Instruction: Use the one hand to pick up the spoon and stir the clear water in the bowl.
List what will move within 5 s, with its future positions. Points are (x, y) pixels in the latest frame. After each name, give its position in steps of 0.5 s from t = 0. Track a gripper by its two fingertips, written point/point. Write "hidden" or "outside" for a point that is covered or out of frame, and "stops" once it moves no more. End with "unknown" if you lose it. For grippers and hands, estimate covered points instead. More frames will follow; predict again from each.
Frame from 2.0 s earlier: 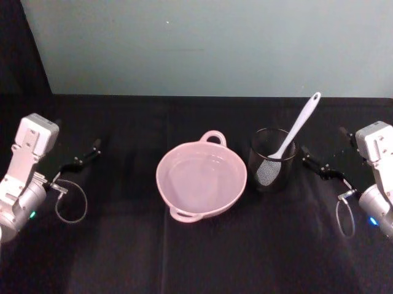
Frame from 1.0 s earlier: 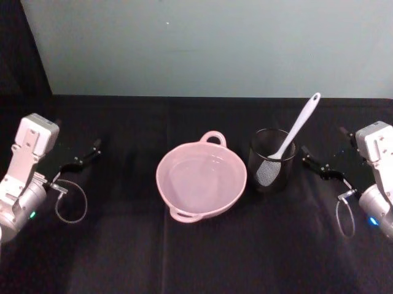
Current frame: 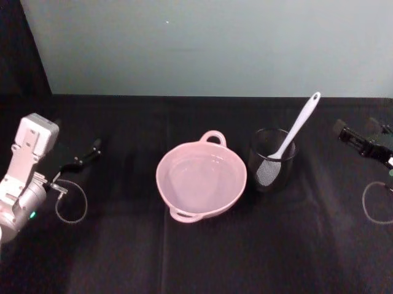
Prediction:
white spatula spoon: (289, 141) (289, 141) (289, 141) (289, 141) (289, 141) (289, 141) (289, 141) (295, 118) (295, 85) (251, 72) (206, 129)
robot's right gripper: (336, 126)/(367, 123) (314, 120)/(335, 128) (301, 113)/(323, 120) (292, 111)/(315, 117) (292, 110)/(314, 116) (295, 111)/(309, 114) (302, 113)/(306, 114) (310, 98)/(313, 98) (316, 44)/(320, 43) (257, 40)/(261, 38) (205, 105)/(208, 101)

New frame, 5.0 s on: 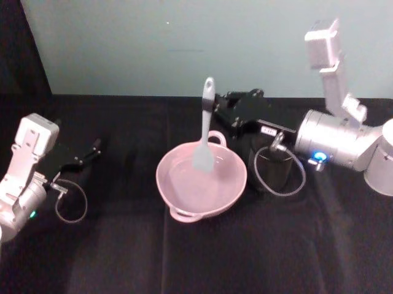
white spatula spoon: (206, 129) (188, 149) (192, 134) (208, 137) (189, 156) (187, 130) (214, 126) (197, 151) (182, 142) (206, 127) (205, 127)
robot's right gripper: (205, 105)/(208, 101) (185, 129)/(188, 125) (186, 112)/(189, 109) (207, 117)/(211, 114) (186, 134)/(189, 131) (185, 107)/(188, 104) (209, 104)/(213, 101) (195, 126)/(198, 123) (179, 119)/(183, 116) (202, 105)/(206, 102) (216, 119)/(220, 116)

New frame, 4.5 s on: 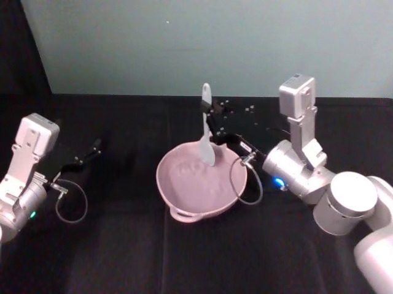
white spatula spoon: (206, 127) (205, 127) (203, 128) (202, 129) (229, 127) (208, 152) (203, 134) (211, 131) (217, 140) (193, 146) (196, 133)
robot's right gripper: (202, 105)/(206, 102) (216, 119)/(220, 116) (191, 131)/(195, 128) (200, 106)/(205, 104) (228, 104)/(232, 102) (210, 128)/(214, 125) (189, 116)/(193, 113) (216, 99)/(221, 96) (220, 120)/(224, 117) (188, 123)/(193, 120) (201, 105)/(206, 103)

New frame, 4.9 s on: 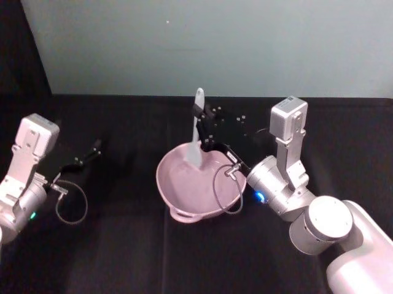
white spatula spoon: (196, 130) (196, 144) (195, 158) (202, 156) (212, 144) (221, 138) (207, 152) (201, 145) (233, 114) (290, 91) (300, 115)
robot's right gripper: (195, 109)/(199, 106) (227, 102)/(232, 99) (212, 135)/(215, 132) (182, 128)/(186, 124) (201, 108)/(205, 106) (220, 113)/(224, 110) (205, 130)/(209, 127) (197, 120)/(201, 117) (239, 80)/(243, 78) (306, 55)/(310, 55) (316, 82)/(319, 82)

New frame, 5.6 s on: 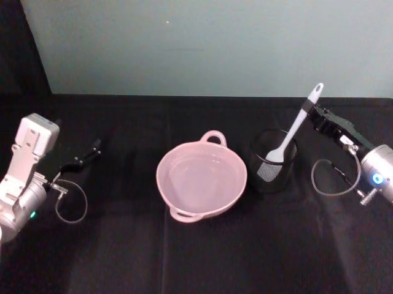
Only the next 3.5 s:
robot's right gripper: (305, 105)/(308, 105) (304, 109)/(308, 109) (303, 109)/(306, 110) (297, 106)/(309, 109) (293, 110)/(319, 112) (311, 127)/(347, 117) (333, 146)/(373, 135) (340, 145)/(381, 136)

